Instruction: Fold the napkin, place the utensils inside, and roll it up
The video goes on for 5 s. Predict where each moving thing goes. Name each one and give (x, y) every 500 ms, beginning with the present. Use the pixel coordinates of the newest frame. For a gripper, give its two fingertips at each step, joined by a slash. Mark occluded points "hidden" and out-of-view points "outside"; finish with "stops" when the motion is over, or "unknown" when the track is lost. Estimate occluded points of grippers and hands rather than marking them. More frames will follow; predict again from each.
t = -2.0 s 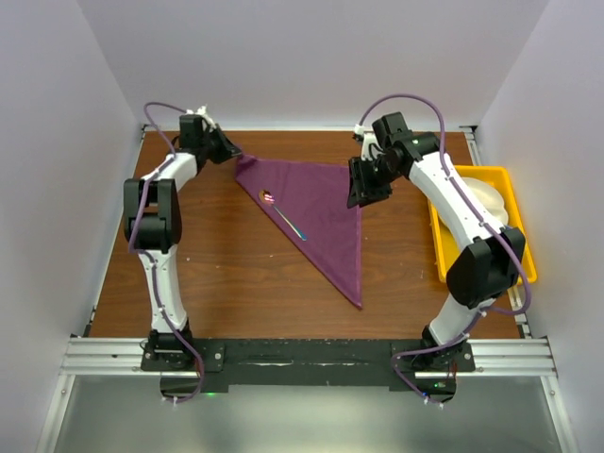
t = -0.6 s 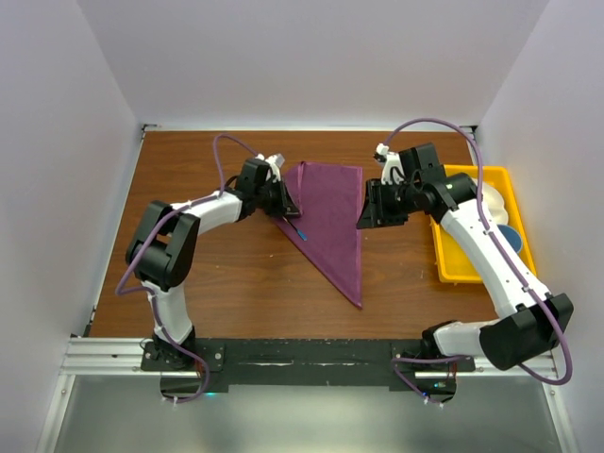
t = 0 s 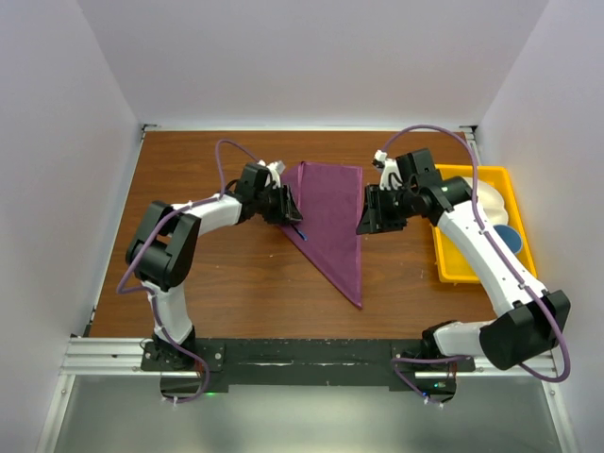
purple cloth napkin: (321, 216) (321, 216) (321, 216) (321, 216) (321, 216) (319, 214) (316, 207) (313, 202) stops
robot's left gripper: (293, 220)/(302, 218) (295, 209)/(304, 208) (352, 278)/(359, 290) (356, 291)/(359, 309) (361, 295)/(363, 309) (363, 297)/(363, 297) (331, 210)/(331, 210) (292, 184)/(292, 184) (275, 184)/(275, 184) (269, 186)/(269, 186) (265, 189)/(265, 189)
robot's right gripper: (357, 231)/(368, 231) (357, 255)/(369, 256) (385, 259)/(403, 263) (400, 253)/(419, 259) (399, 255)/(418, 261) (397, 255)/(415, 261) (394, 251)/(412, 257) (393, 248)/(410, 254) (392, 248)/(410, 254) (389, 248)/(407, 253) (383, 241)/(399, 247)

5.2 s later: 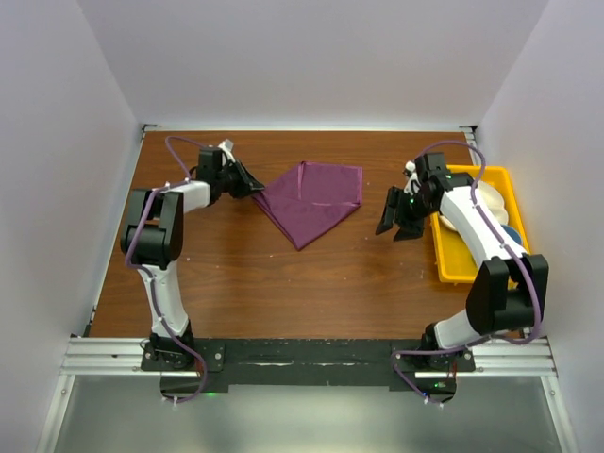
robot's left gripper: (262, 188)/(263, 187) (257, 178)/(263, 175) (275, 200)/(278, 200) (268, 200)/(271, 199) (267, 186)/(270, 185) (259, 196)/(263, 195) (247, 184)/(255, 181) (231, 222)/(239, 217) (232, 227)/(239, 222) stops
robot's right gripper: (376, 233)/(393, 239) (349, 204)/(363, 211) (340, 201)/(347, 205) (340, 204)/(348, 207) (342, 197)/(352, 200) (348, 201)/(358, 203) (331, 192)/(353, 189) (280, 226)/(295, 212) (279, 232)/(293, 217) (278, 235)/(292, 221) (283, 230)/(293, 221)

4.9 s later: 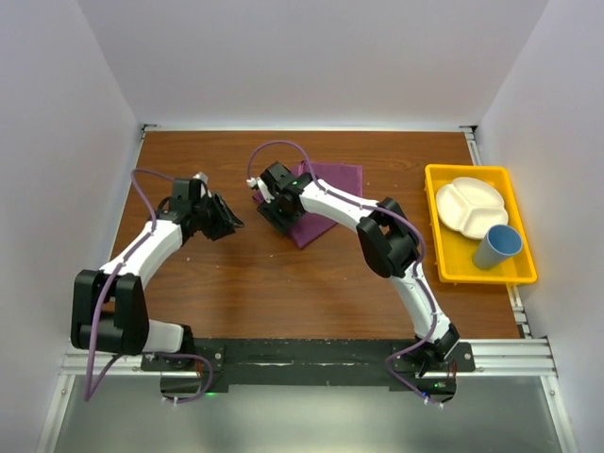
purple cloth napkin: (311, 199) (311, 198) (308, 201) (308, 202) (308, 203) (307, 203) (304, 205) (303, 207) (303, 209) (305, 212) (305, 213)
robot's left gripper: (234, 230)/(242, 224) (246, 230)/(253, 222) (255, 214)/(263, 202) (268, 217)/(276, 204) (272, 216)/(276, 210) (272, 215)/(272, 215) (270, 218)/(270, 218) (267, 220)/(267, 220) (266, 222)/(266, 222) (255, 221)/(264, 214) (247, 217)/(259, 208)
robot's right gripper: (282, 232)/(294, 220) (288, 224)/(291, 222) (284, 226)/(285, 225) (283, 227)/(285, 226) (283, 228)/(285, 227) (280, 230)/(290, 223) (281, 242)/(294, 229) (273, 243)/(285, 227) (275, 232)/(276, 231) (274, 232)/(274, 232) (281, 233)/(281, 233)

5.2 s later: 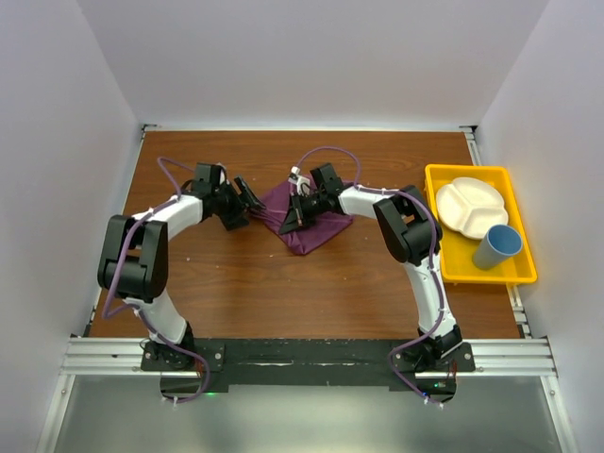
robot's left gripper: (249, 222)/(264, 208) (259, 228)/(273, 210) (256, 221)/(267, 206) (257, 217)/(257, 217) (257, 218)/(257, 218) (256, 222)/(256, 222) (248, 224)/(257, 216) (257, 219)/(263, 215) (258, 224)/(268, 217) (253, 222)/(267, 210) (234, 217)/(250, 206)

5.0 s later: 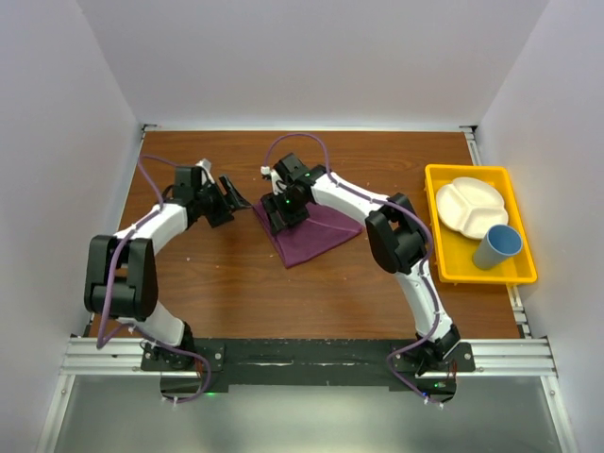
purple cloth napkin: (311, 221) (312, 220) (312, 220) (312, 220) (310, 220) (307, 225) (312, 225) (310, 226) (302, 231) (297, 235) (303, 232)
robot's left gripper: (234, 217)/(250, 206) (224, 221)/(235, 211) (225, 224)/(236, 214) (223, 224)/(234, 214) (223, 229)/(234, 218) (230, 229)/(240, 216) (252, 229)/(263, 215) (254, 229)/(263, 214) (245, 225)/(247, 222) (238, 228)/(240, 226) (230, 221)/(241, 212)
robot's right gripper: (273, 233)/(289, 226) (260, 219)/(273, 211) (261, 228)/(274, 218) (261, 232)/(270, 225) (265, 226)/(265, 226) (266, 234)/(266, 234) (272, 227)/(272, 227) (268, 228)/(268, 228) (261, 236)/(261, 236) (260, 237)/(260, 237) (272, 233)/(272, 233)

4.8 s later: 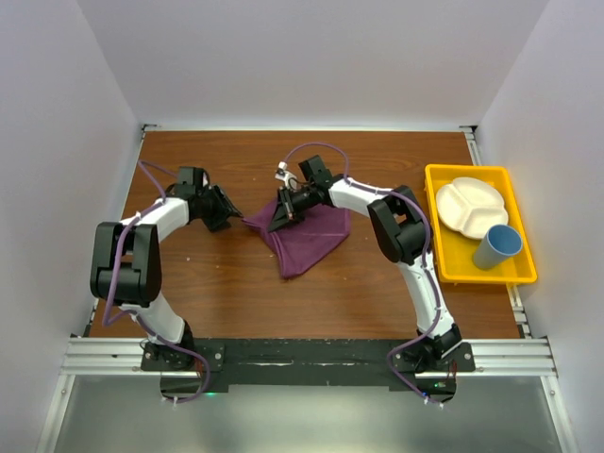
purple cloth napkin: (301, 232) (306, 231) (309, 229) (311, 227) (313, 225) (313, 225) (313, 225) (312, 226) (310, 227) stops
robot's left gripper: (230, 224)/(241, 215) (241, 216)/(248, 210) (265, 216)/(266, 215) (271, 220)/(272, 220) (273, 222)/(273, 222) (273, 222)/(273, 222) (273, 222)/(273, 222) (273, 222)/(273, 222) (272, 221)/(272, 221) (270, 215)/(273, 214) (281, 228)/(281, 228)
robot's right gripper: (269, 231)/(269, 231) (275, 236)/(275, 236) (281, 235)/(281, 235) (281, 235)/(281, 235) (280, 232)/(284, 233) (288, 232)/(305, 229) (297, 255)/(314, 245) (312, 252)/(313, 251) (310, 257)/(310, 257) (306, 259)/(306, 259) (303, 261)/(303, 261)

